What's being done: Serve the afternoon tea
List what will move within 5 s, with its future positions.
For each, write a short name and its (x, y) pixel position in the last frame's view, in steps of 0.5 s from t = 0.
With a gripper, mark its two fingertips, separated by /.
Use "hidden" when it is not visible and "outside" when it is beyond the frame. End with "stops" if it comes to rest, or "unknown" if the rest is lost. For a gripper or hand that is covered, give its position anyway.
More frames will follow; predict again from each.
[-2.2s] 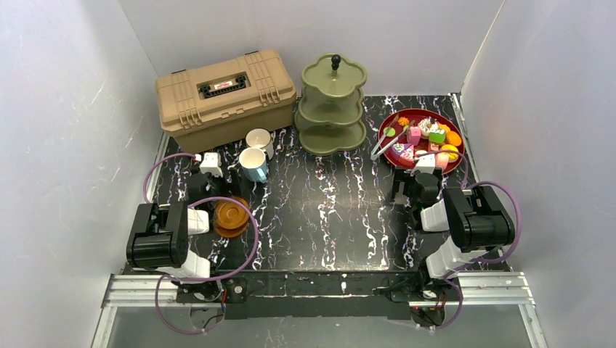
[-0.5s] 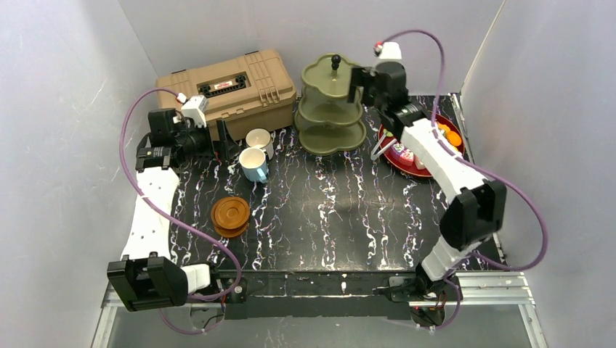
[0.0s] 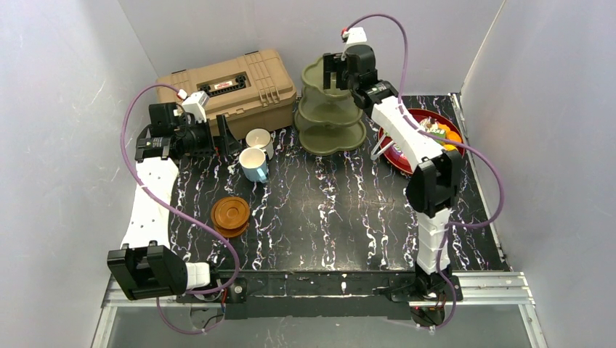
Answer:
green three-tier stand: (331, 107) (330, 107) (329, 106) (325, 115) (317, 130) (310, 142) stops
robot's right gripper: (326, 76)/(353, 73) (324, 72)/(345, 69) (327, 63)/(337, 62) (328, 70)/(337, 69) (319, 92)/(328, 91) (302, 99)/(312, 98) (305, 100)/(314, 99) (304, 91)/(333, 88) (397, 122)/(422, 132) (384, 156)/(408, 163) (378, 160)/(399, 165)

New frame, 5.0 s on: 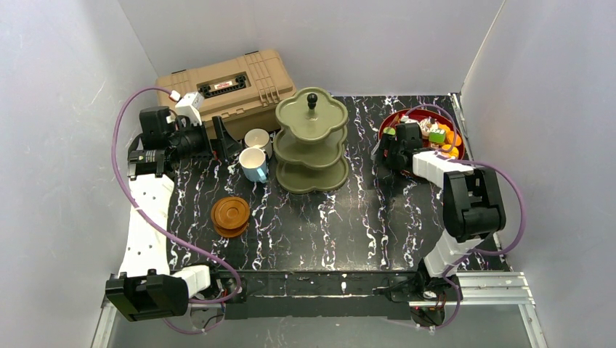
red tray of pastries: (421, 142) (416, 150) (412, 157) (411, 159) (411, 160) (408, 163) (405, 167) stops
metal serving tongs: (388, 139) (383, 147) (378, 154) (377, 157) (376, 158) (373, 164) (369, 169) (369, 171) (368, 172) (368, 173) hidden
robot's right gripper: (378, 160)/(399, 165) (374, 171)/(392, 174) (372, 185)/(391, 187) (365, 163)/(386, 167) (359, 168)/(380, 171) (354, 173)/(375, 175) (355, 187)/(375, 189) (352, 178)/(374, 180) (357, 179)/(379, 181) (355, 181)/(376, 183) (365, 179)/(374, 180)

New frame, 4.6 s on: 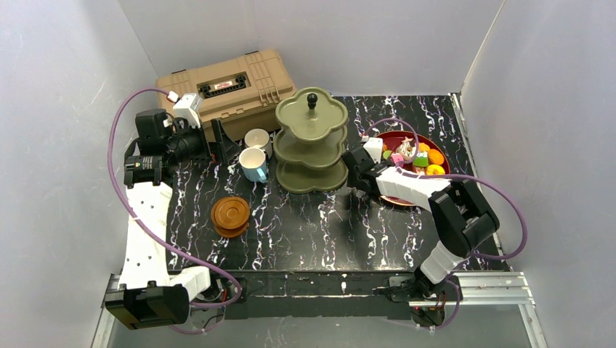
metal serving tongs: (368, 173) hidden hidden (365, 170) (346, 183) (335, 185) (333, 181) (337, 185) (337, 187) (344, 187) (369, 180)
robot's left gripper: (215, 147)/(240, 147) (221, 147)/(245, 153) (247, 149)/(266, 169) (278, 157)/(280, 195) (334, 169)/(328, 200) (334, 171)/(333, 189) (331, 171)/(332, 178) (333, 174)/(333, 180) (334, 175)/(334, 181) (334, 157)/(334, 190) (305, 141)/(318, 177)
robot's right gripper: (357, 181)/(374, 183) (367, 175)/(376, 176) (376, 172)/(386, 173) (379, 176)/(388, 173) (364, 195)/(371, 191) (351, 192)/(356, 188) (349, 189)/(354, 185) (341, 187)/(348, 181) (340, 194)/(348, 187) (347, 193)/(350, 191) (376, 185)/(382, 184)

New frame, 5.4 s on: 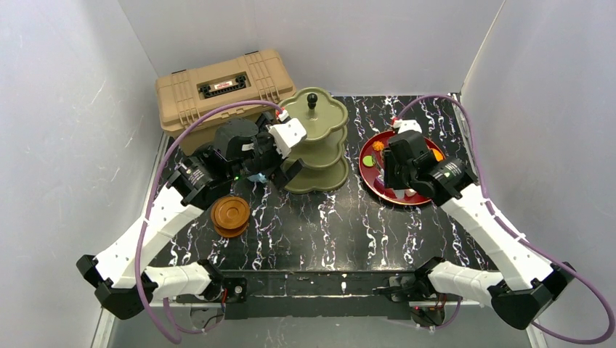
metal serving tongs: (390, 175) (397, 179) (404, 183) (403, 183) (402, 184) (401, 189) (399, 194) (398, 205) (398, 219) (398, 225) (395, 223)
robot's right gripper: (386, 178)/(397, 177) (391, 180)/(403, 180) (401, 191)/(414, 192) (400, 198)/(413, 198) (398, 195)/(412, 196) (395, 200)/(408, 200) (398, 202)/(408, 203) (395, 206)/(411, 205) (391, 202)/(416, 203) (382, 212)/(399, 214) (387, 215)/(387, 215)

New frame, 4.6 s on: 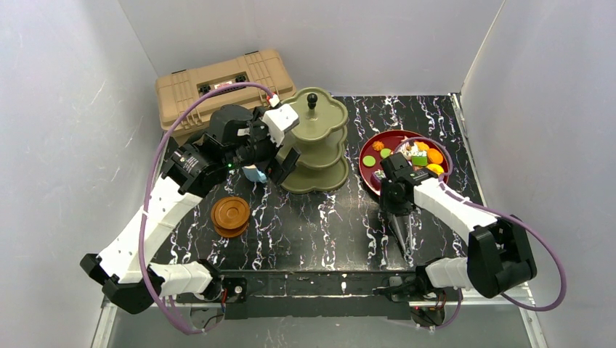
metal serving tongs: (398, 225) (394, 222) (349, 180) (316, 204) (306, 202) (305, 201) (305, 196) (312, 208) (314, 210) (315, 212) (304, 207)
robot's left gripper: (275, 140)/(297, 166) (276, 147)/(296, 175) (295, 166)/(294, 203) (310, 184)/(302, 204) (307, 191)/(300, 204) (305, 194)/(299, 202) (306, 188)/(295, 204) (293, 167)/(288, 187) (297, 165)/(291, 184) (299, 174)/(293, 185) (301, 185)/(294, 196)
robot's right gripper: (383, 213)/(395, 214) (386, 209)/(386, 209) (342, 183)/(342, 183) (305, 211)/(305, 211) (298, 208)/(298, 208) (298, 208)/(298, 208) (299, 204)/(299, 204) (300, 215)/(300, 215) (302, 215)/(302, 215) (300, 217)/(300, 217) (294, 212)/(294, 212)

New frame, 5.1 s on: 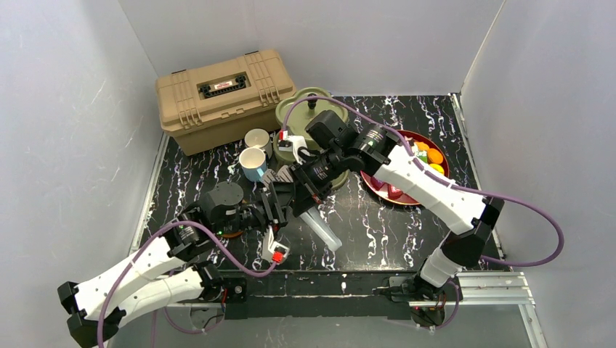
metal serving tongs: (302, 206) (299, 210) (310, 177) (306, 128) (304, 121) (303, 125) (302, 127) (308, 152) (318, 155) (320, 160) (317, 161)
robot's left gripper: (301, 186)/(295, 196) (298, 193)/(295, 197) (304, 164)/(303, 170) (282, 118)/(283, 119) (285, 120)/(286, 121) (300, 116)/(300, 117) (303, 116)/(304, 117) (305, 153)/(311, 170) (300, 149)/(310, 187) (303, 166)/(318, 203) (314, 162)/(332, 187)
robot's right gripper: (294, 212)/(294, 212) (289, 213)/(300, 204) (327, 175)/(349, 163) (334, 153)/(355, 140) (299, 124)/(319, 119) (303, 118)/(321, 124) (311, 120)/(323, 126) (308, 125)/(322, 130) (317, 117)/(324, 120) (310, 128)/(317, 128) (302, 133)/(309, 132)

